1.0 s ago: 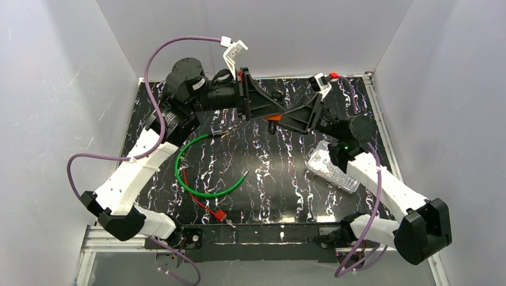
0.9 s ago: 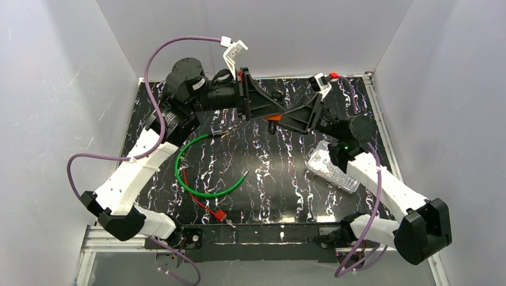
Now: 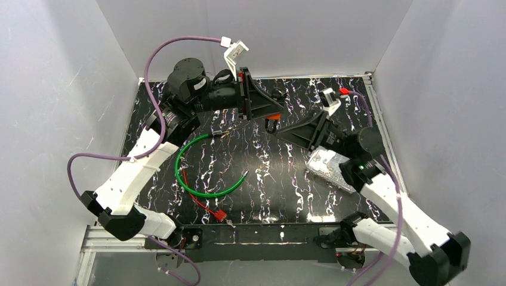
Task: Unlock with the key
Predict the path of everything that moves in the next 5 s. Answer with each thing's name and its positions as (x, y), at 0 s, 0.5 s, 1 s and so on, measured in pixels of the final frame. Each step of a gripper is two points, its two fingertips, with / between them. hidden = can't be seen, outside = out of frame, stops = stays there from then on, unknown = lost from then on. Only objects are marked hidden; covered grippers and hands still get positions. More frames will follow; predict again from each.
orange padlock: (272, 120) (267, 114) (263, 108) (262, 107) (261, 106) (261, 104) (260, 102) (259, 100) (259, 103) (262, 126) (266, 149)
black-headed keys: (277, 97) (270, 91) (263, 85) (262, 84) (261, 82) (261, 80) (260, 79) (259, 76) (257, 80) (264, 106) (271, 131)
left gripper: (285, 109)/(281, 113) (278, 103)/(275, 107) (272, 96)/(269, 102) (271, 95)/(268, 101) (270, 94)/(267, 100) (269, 92)/(266, 98) (268, 90)/(265, 96) (267, 87)/(264, 94) (265, 91)/(263, 96) (267, 118)/(268, 118) (269, 146)/(273, 140)
right gripper: (275, 134)/(279, 130) (263, 134)/(274, 126) (251, 133)/(269, 122) (253, 124)/(266, 115) (253, 119)/(266, 112) (252, 121)/(268, 114) (251, 117)/(267, 112) (255, 109)/(265, 106) (263, 113)/(275, 119) (291, 127)/(301, 140) (320, 141)/(326, 161)

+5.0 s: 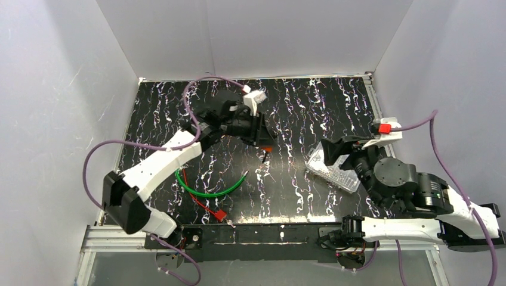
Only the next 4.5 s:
orange padlock: (266, 150) (285, 189) (275, 197) (267, 187) (260, 175) stops
black-headed keys: (271, 133) (294, 179) (289, 192) (282, 183) (276, 174) stops
left gripper: (269, 148)/(274, 141) (286, 188)/(293, 184) (276, 195)/(285, 193) (267, 183)/(275, 185) (259, 169)/(267, 175) (227, 123)/(235, 122) (197, 129)/(205, 124) (189, 147)/(192, 136) (190, 153)/(192, 142) (190, 159)/(193, 148)
right gripper: (322, 141)/(327, 162) (334, 145)/(340, 167) (339, 148)/(344, 170) (331, 150)/(335, 172) (318, 152)/(320, 174) (321, 138)/(331, 126) (328, 139)/(342, 120) (335, 145)/(347, 127) (333, 147)/(342, 130) (331, 149)/(337, 133)

